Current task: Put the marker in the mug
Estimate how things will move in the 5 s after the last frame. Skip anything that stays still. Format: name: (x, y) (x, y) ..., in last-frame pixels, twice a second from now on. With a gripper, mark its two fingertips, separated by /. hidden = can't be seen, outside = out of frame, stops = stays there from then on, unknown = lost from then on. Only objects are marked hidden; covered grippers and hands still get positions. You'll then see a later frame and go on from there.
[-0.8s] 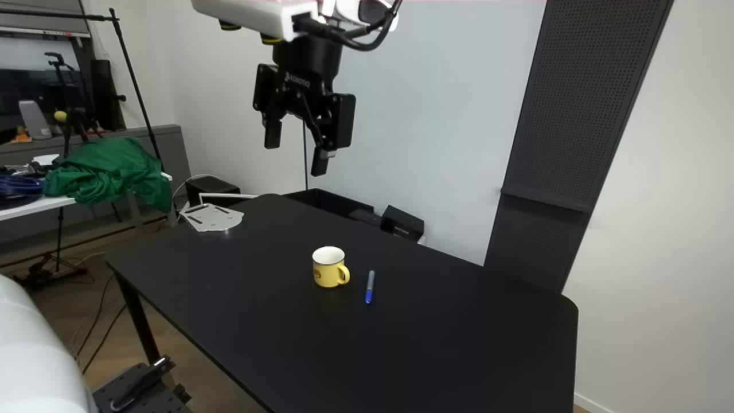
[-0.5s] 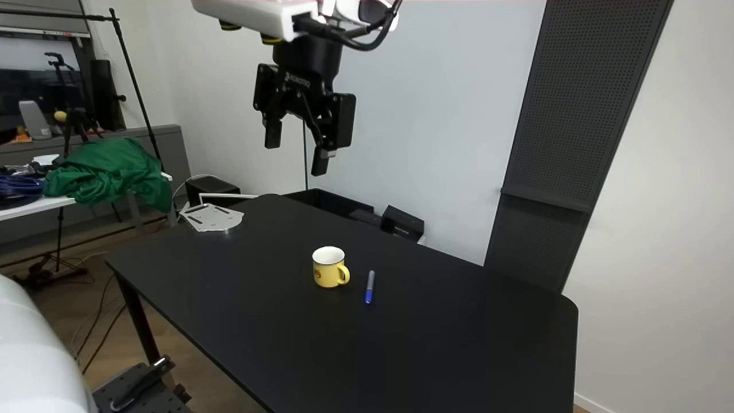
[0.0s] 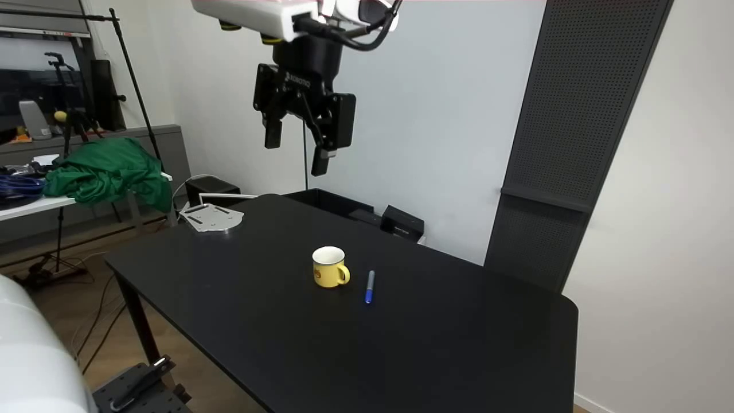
gripper: (319, 172)/(276, 148) (386, 178)/(340, 160) (464, 199)/(414, 197) (439, 216)/(392, 213) (414, 233)/(372, 230) (400, 248)/(362, 249) (396, 252)/(360, 253) (400, 263)/(366, 263) (393, 278)/(361, 277) (386, 279)/(355, 277) (384, 282)/(357, 280)

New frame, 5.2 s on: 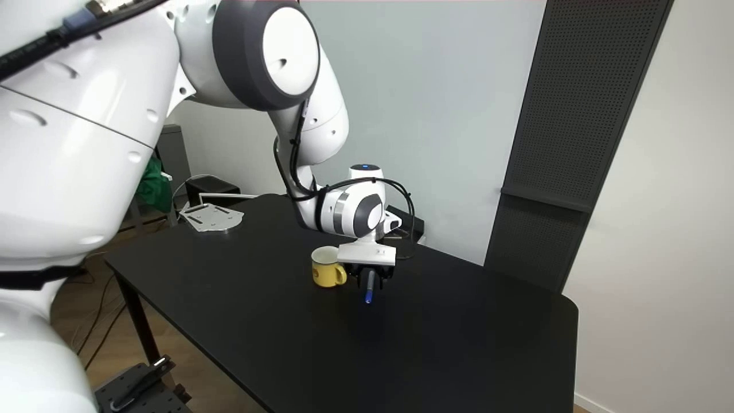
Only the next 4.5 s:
blue and grey marker: (369, 287) (371, 286) (371, 275) (360, 257) (338, 234) (326, 226) (328, 234) (327, 244) (326, 255) (326, 265)
gripper: (381, 286)/(360, 284) (375, 290)/(368, 290) (378, 280)/(372, 279) (369, 262)/(362, 262) (344, 242)/(336, 242) (330, 238)/(323, 238) (332, 246)/(324, 246) (335, 255)/(327, 254) (333, 253)/(325, 253) (340, 251)/(318, 251)

